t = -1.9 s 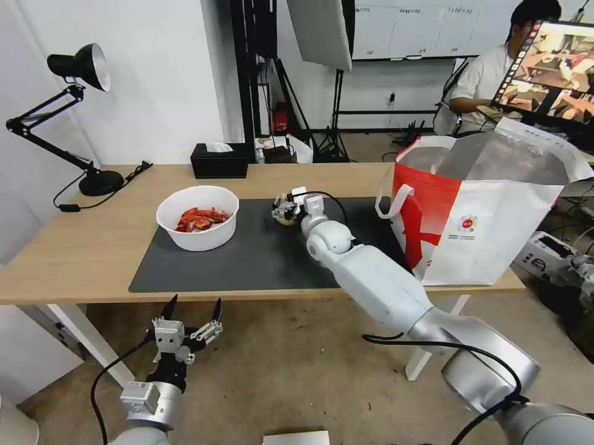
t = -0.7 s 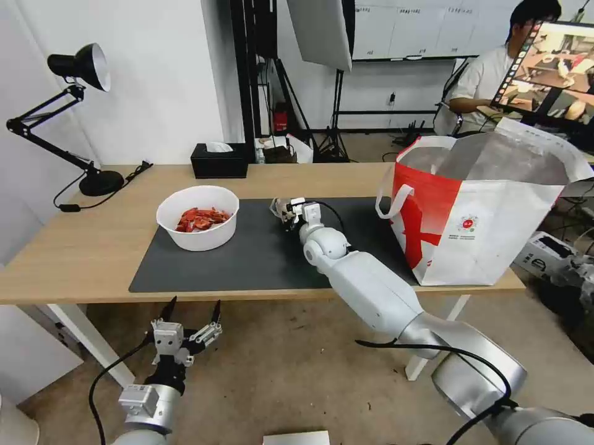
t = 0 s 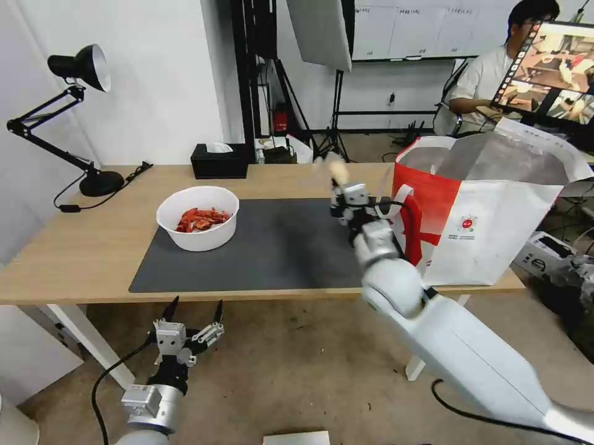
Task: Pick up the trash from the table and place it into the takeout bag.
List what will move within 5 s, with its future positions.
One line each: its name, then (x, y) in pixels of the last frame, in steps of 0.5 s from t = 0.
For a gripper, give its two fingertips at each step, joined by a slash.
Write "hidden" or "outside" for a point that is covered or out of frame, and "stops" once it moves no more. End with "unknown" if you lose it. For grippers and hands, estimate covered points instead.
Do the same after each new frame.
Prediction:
beige scrap in clear plastic wrap: (331, 171) (400, 135) (440, 103) (463, 113) (465, 139) hidden hidden hidden hidden hidden hidden
robot's right gripper: (339, 171)/(335, 172) (409, 131)/(405, 132) (451, 95)/(446, 96) (472, 112)/(467, 113) (470, 139)/(465, 139) (490, 140)/(453, 144) (497, 135)/(442, 143) (492, 142)/(438, 148) (467, 129)/(414, 137) (432, 180)/(384, 189) (423, 248)/(378, 256)

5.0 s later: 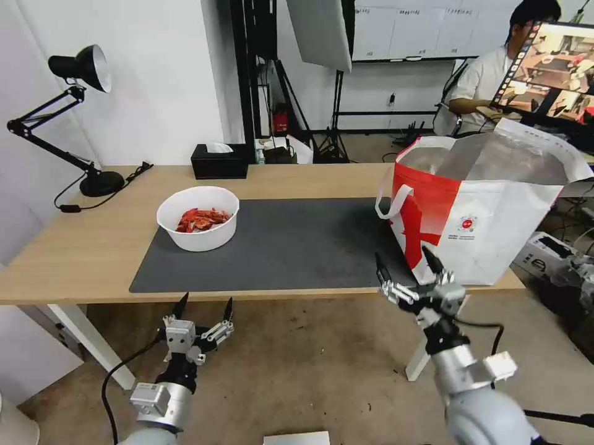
robot's left gripper: (187, 296)/(232, 300) (189, 299)/(233, 304) (189, 301)/(234, 305) (189, 302)/(234, 307) (190, 304)/(234, 308) (180, 288)/(225, 292) (169, 249)/(213, 254) (158, 198)/(199, 201) (144, 195)/(179, 191) (146, 212)/(178, 203) (154, 219)/(184, 206)
robot's right gripper: (423, 248)/(378, 256) (418, 287)/(375, 292) (415, 293)/(373, 297) stops

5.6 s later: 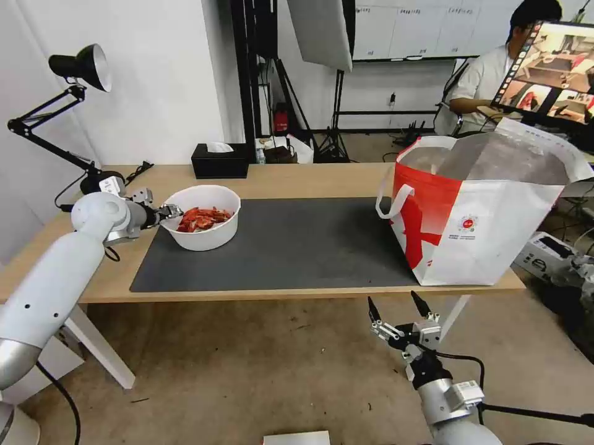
white bowl of crayfish shells: (200, 218) (206, 215) (215, 205) (259, 157) (307, 126) (362, 127) (416, 129) (471, 130) (475, 118) (475, 133) (472, 147)
robot's left gripper: (167, 220)/(182, 213) (175, 220)/(175, 219) (185, 200)/(186, 200) (220, 151)/(220, 151) (273, 116)/(273, 116) (349, 75)/(349, 75) (429, 97)/(429, 97) (421, 113)/(421, 113) (418, 90)/(418, 90) (433, 111)/(433, 111) (435, 127)/(435, 127)

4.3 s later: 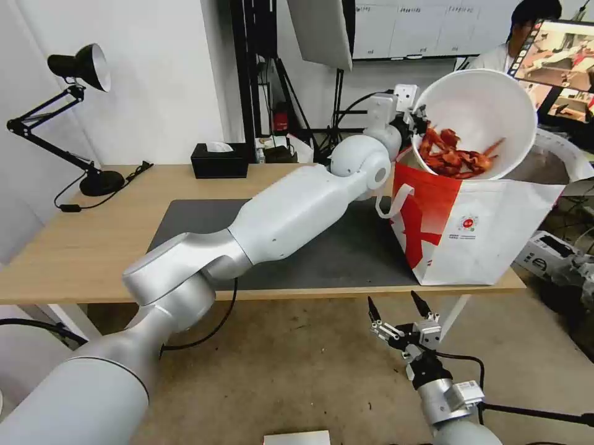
white bowl of crayfish shells: (473, 127) (477, 141) (465, 157) (453, 174) (441, 190) stops
robot's left gripper: (426, 105)/(426, 105) (434, 118)/(434, 118) (440, 134)/(440, 134) (444, 139)/(444, 139) (437, 139)/(456, 151) (427, 133)/(465, 154) (402, 124)/(440, 143) (349, 125)/(387, 138) (274, 141)/(313, 149) (206, 177)/(249, 184) (162, 216)/(209, 214)

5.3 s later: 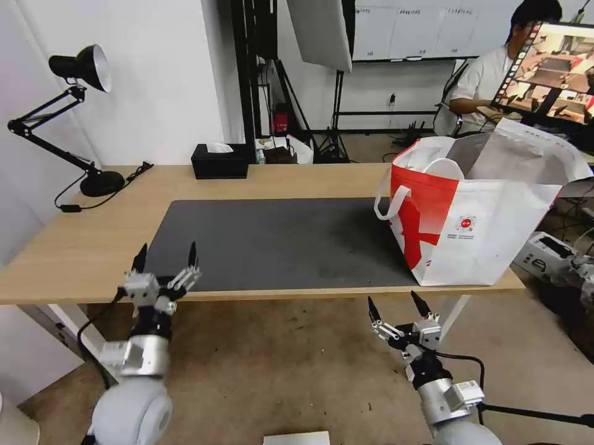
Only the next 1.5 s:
robot's left gripper: (146, 244)/(195, 241) (132, 282)/(184, 275) (133, 301)/(185, 295) (140, 305)/(191, 302)

